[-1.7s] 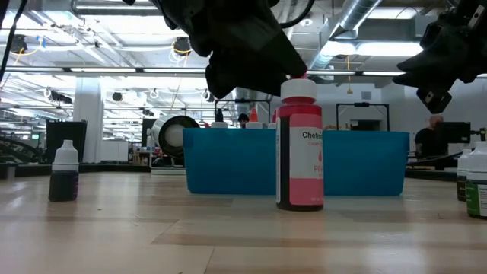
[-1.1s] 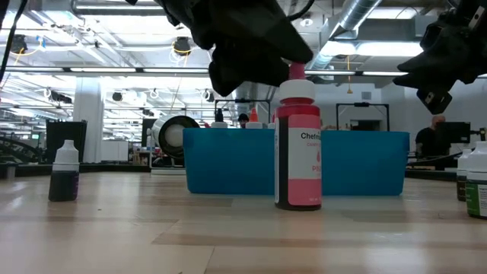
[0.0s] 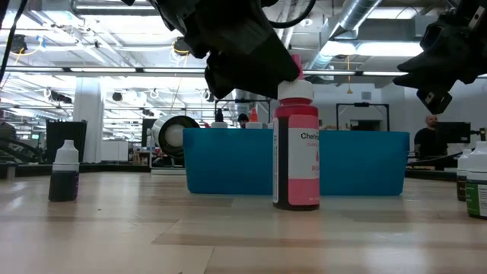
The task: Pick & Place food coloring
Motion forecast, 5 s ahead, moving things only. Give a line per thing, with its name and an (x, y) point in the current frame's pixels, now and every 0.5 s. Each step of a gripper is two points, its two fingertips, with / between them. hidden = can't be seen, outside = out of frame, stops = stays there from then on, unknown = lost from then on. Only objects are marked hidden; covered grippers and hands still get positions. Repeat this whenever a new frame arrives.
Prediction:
large pink food coloring bottle: (296, 139) (297, 138) (301, 134) (323, 77) (342, 11) (333, 25) (325, 57) (317, 91) (298, 125) (279, 141) (268, 142)
robot's left gripper: (290, 96)/(294, 79) (300, 108)/(306, 91) (304, 104)/(309, 92) (335, 47)/(344, 30) outside (331, 2)/outside (328, 19)/(335, 10) (320, 66)/(327, 60) (299, 105)/(306, 101) (279, 117)/(285, 115) (269, 124)/(273, 124)
robot's right gripper: (397, 73)/(393, 82) (397, 74)/(394, 84) (398, 78)/(395, 87) (398, 78)/(395, 87) (398, 78)/(395, 87) (398, 79)/(395, 87) stops

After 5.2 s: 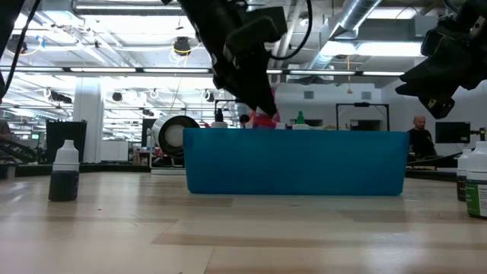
large pink food coloring bottle: (264, 142) (237, 123) (219, 127) (213, 137) (211, 142) (208, 146) (209, 148) (210, 149) stops
robot's left gripper: (268, 116)/(273, 115) (243, 92)/(247, 88) (222, 101)/(226, 96) (214, 114)/(218, 111) (210, 122)/(214, 119) (210, 122)/(214, 119) (211, 126)/(216, 122) (212, 126)/(216, 122) (211, 126)/(216, 121) (200, 79)/(202, 65) (120, 30)/outside

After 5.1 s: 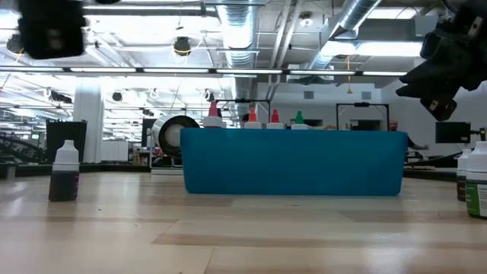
small dark purple bottle with white cap: (65, 172) (65, 172) (65, 172) (66, 172) (69, 172) (71, 172) (74, 172) (75, 171) (75, 171) (102, 138) (168, 56)
robot's left gripper: (90, 26)/outside (45, 59)/(43, 21) (45, 165)/(37, 153) (42, 184)/(32, 181) (50, 179)/(37, 177) (67, 177)/(56, 175) (85, 176)/(75, 174) (84, 178)/(74, 176) (90, 173)/(85, 171) (91, 170)/(89, 168) (175, 57)/(176, 50)

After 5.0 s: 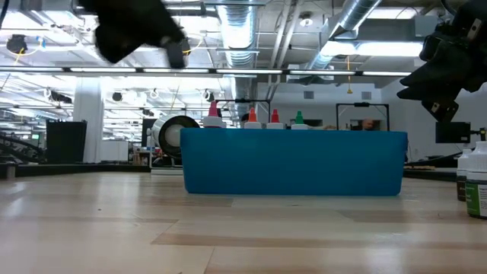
small dark purple bottle with white cap: (173, 50) (213, 62) (221, 115) hidden hidden hidden hidden hidden hidden hidden hidden
robot's left gripper: (181, 51)/(182, 43) (221, 56)/(223, 52) (230, 118)/(232, 116) (217, 140)/(219, 140) (218, 153)/(219, 152) (218, 153)/(219, 152) (237, 132)/(240, 128) (244, 79)/(247, 72) (187, 97)/(188, 91) (186, 92)/(191, 84) (175, 80)/(180, 62)
robot's right gripper: (400, 87)/(397, 96) (400, 87)/(398, 96) (401, 91)/(398, 99) (401, 92)/(399, 100) (402, 94)/(400, 103) (403, 95)/(400, 103) (403, 95)/(400, 103) (406, 94)/(403, 103) (433, 87)/(426, 98) (459, 57)/(448, 71) (480, 38)/(466, 55)

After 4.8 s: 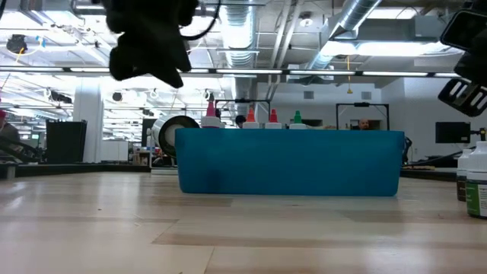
robot's left gripper: (182, 87)/(188, 75) (162, 80)/(164, 59) (144, 124)/(148, 112) (129, 142)/(134, 133) (111, 138)/(115, 129) (120, 126)/(122, 117) (141, 124)/(143, 118) (145, 107)/(147, 101) (142, 106)/(143, 97) (130, 112)/(129, 104) (131, 109)/(131, 102)
robot's right gripper: (480, 45)/(466, 62) (478, 25)/(464, 43) outside/(473, 32) outside outside/(476, 157) (472, 150)/(459, 155) (475, 147)/(461, 153) (477, 151)/(463, 156) (472, 154)/(459, 158) (482, 152)/(466, 158) (468, 150)/(448, 160)

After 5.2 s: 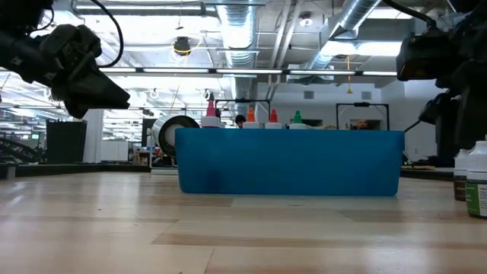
small brown bottle with white cap: (465, 176) (465, 176) (465, 176) (462, 176) (466, 138) (471, 92) (415, 82) (343, 82) (272, 82) (268, 81) (252, 116)
robot's left gripper: (130, 105)/(129, 98) (122, 99)/(123, 93) (119, 99)/(119, 92) (119, 99)/(119, 92) (119, 99)/(119, 92) (117, 104)/(117, 98) (114, 109)/(113, 102) (113, 111)/(112, 104) (112, 111)/(112, 104) (117, 82)/(112, 72) (114, 78)/(107, 67)
robot's right gripper: (461, 149)/(444, 159) (465, 146)/(447, 158) (484, 192)/(463, 198) (470, 193)/(457, 198) (462, 187)/(456, 190) outside (361, 55)/(358, 62) (280, 78)/(279, 82) (270, 93)/(269, 96) (266, 90)/(266, 94) (250, 124)/(252, 127)

